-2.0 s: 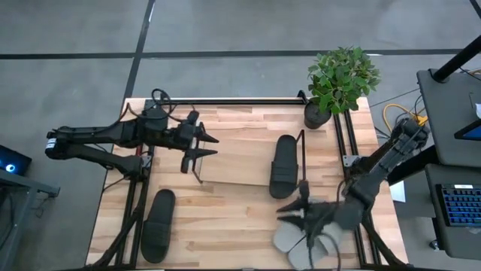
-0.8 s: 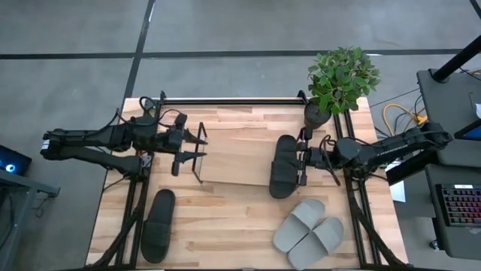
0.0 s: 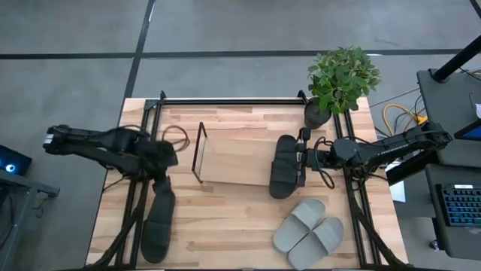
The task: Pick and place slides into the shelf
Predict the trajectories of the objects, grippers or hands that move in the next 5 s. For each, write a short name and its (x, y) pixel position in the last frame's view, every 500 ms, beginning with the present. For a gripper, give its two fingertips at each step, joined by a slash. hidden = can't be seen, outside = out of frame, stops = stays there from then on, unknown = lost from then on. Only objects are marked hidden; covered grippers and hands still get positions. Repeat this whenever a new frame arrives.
black slide sandal: (158, 227) (158, 227) (158, 227) (158, 227) (158, 227) (158, 227) (157, 228) (156, 230) (152, 228) (156, 224) (171, 204)
robot's left gripper: (170, 186)/(172, 191) (166, 210)/(167, 213) (167, 231)/(167, 233) (163, 227)/(164, 237) (159, 224)/(159, 233) (161, 227)/(160, 235) (154, 233)/(153, 240) (155, 240)/(155, 240) (151, 241)/(151, 241) (153, 236)/(153, 236) (172, 215)/(172, 215)

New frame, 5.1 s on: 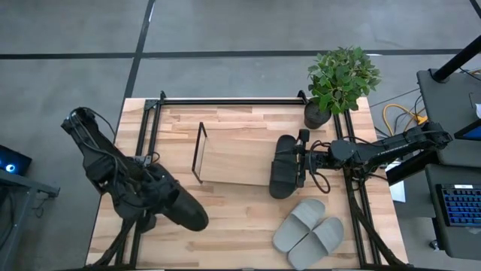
black slide sandal: (174, 199) (183, 183) (192, 167) (194, 156) (195, 145) (196, 146) (198, 146) (200, 147) (203, 148) stops
robot's left gripper: (174, 212)/(174, 212) (188, 192)/(188, 192) (193, 183)/(193, 183) (199, 173)/(199, 173) (198, 158)/(198, 158) (199, 157)/(199, 157) (199, 157)/(199, 157) (203, 159)/(203, 159) (208, 160)/(208, 160) stops
robot's right gripper: (274, 158)/(274, 154) (274, 155)/(274, 151) (265, 177)/(265, 164) (250, 184)/(252, 174) (247, 180)/(248, 175) (245, 186)/(245, 181) (243, 184)/(247, 169) (245, 169)/(247, 156) (237, 165)/(240, 152) (238, 158)/(238, 156) (239, 154)/(240, 152)

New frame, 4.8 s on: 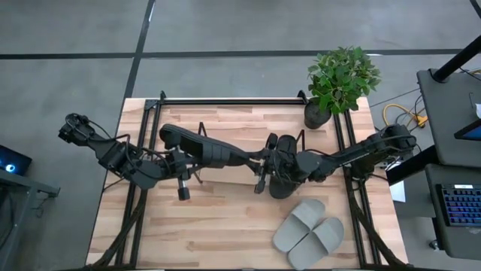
black slide sandal: (204, 148) (207, 142) (232, 133) (240, 125) (238, 124) (236, 118) (236, 116) (234, 118) (230, 124) (227, 129) (221, 124)
robot's left gripper: (209, 161)/(209, 161) (203, 143)/(206, 152) (192, 127)/(198, 137) (194, 128)/(199, 137) (202, 135)/(206, 143) (209, 141)/(213, 149) (227, 148)/(231, 156) (219, 134)/(225, 142) (212, 140)/(215, 151) (224, 138)/(227, 149) (229, 147)/(229, 148)
robot's right gripper: (238, 157)/(238, 156) (245, 147)/(246, 146) (264, 140)/(265, 139) (278, 142)/(278, 141) (267, 140)/(268, 139) (269, 135)/(270, 134) (266, 133)/(267, 132) (266, 137)/(267, 136) (264, 141)/(265, 140) (262, 144)/(263, 143) (261, 145)/(262, 143)

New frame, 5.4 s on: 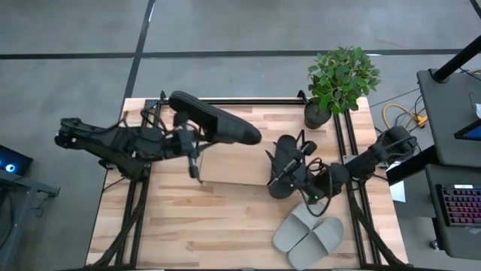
black slide sandal: (215, 120) (224, 138) (229, 145) (234, 151) (236, 154) (236, 157) (242, 148) (249, 139) (248, 144) (248, 149) (248, 152)
robot's left gripper: (219, 138)/(219, 138) (221, 150)/(221, 150) (226, 157)/(226, 157) (229, 163)/(229, 163) (231, 165)/(231, 165) (232, 165)/(232, 165) (234, 157)/(232, 162) (218, 130)/(217, 140) (198, 111)/(201, 120) (196, 118)/(199, 127) (200, 120)/(202, 129)
robot's right gripper: (266, 150)/(272, 143) (263, 185)/(265, 181) (264, 187)/(264, 185) (262, 181)/(262, 180) (259, 182)/(258, 181) (254, 175)/(254, 174) (257, 171)/(257, 170) (263, 163)/(263, 162) (263, 162)/(264, 161) (252, 175)/(253, 174) (254, 178)/(255, 177)

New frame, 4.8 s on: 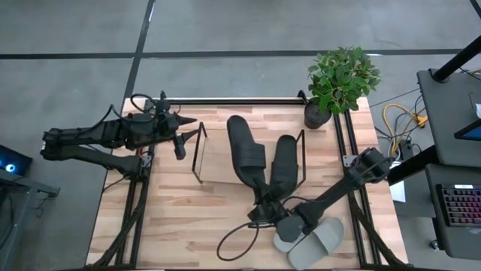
black slide sandal: (247, 152) (249, 152) (250, 146) (250, 154) (247, 158) (244, 160) stops
robot's left gripper: (196, 119)/(199, 127) (214, 134)/(215, 143) (219, 138)/(220, 146) (224, 139)/(224, 146) (227, 136)/(227, 143) (228, 137)/(228, 143) (226, 136)/(227, 143) (226, 137)/(226, 144) (226, 134)/(226, 146) (232, 140)/(232, 144) (231, 137)/(231, 138)
robot's right gripper: (253, 179)/(254, 178) (254, 178)/(255, 177) (255, 171)/(256, 170) (258, 180)/(259, 179) (256, 185)/(257, 183) (253, 189)/(254, 187) stops

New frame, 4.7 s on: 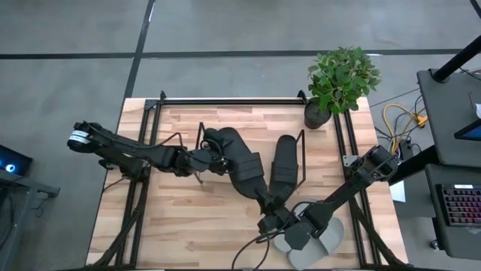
black slide sandal: (243, 163) (242, 162) (244, 156) (245, 151) (246, 144) (244, 141) (243, 138) (243, 135) (243, 131) (242, 125) (241, 121)
robot's left gripper: (233, 139)/(233, 141) (231, 136)/(231, 138) (237, 134)/(237, 136) (237, 129)/(237, 131) (237, 122)/(237, 124) (236, 119)/(236, 121) (234, 117)/(235, 119) (235, 116)/(235, 118) (233, 111)/(234, 113) (231, 106)/(232, 108) (231, 103)/(232, 105)
robot's right gripper: (253, 190)/(254, 189) (252, 189)/(254, 186) (257, 191)/(262, 186) (279, 201)/(283, 192) (294, 196)/(292, 187) (286, 136)/(287, 128) (311, 114)/(315, 108) (301, 152)/(302, 144) (270, 128)/(269, 121) (281, 94)/(282, 88) (289, 137)/(289, 130)

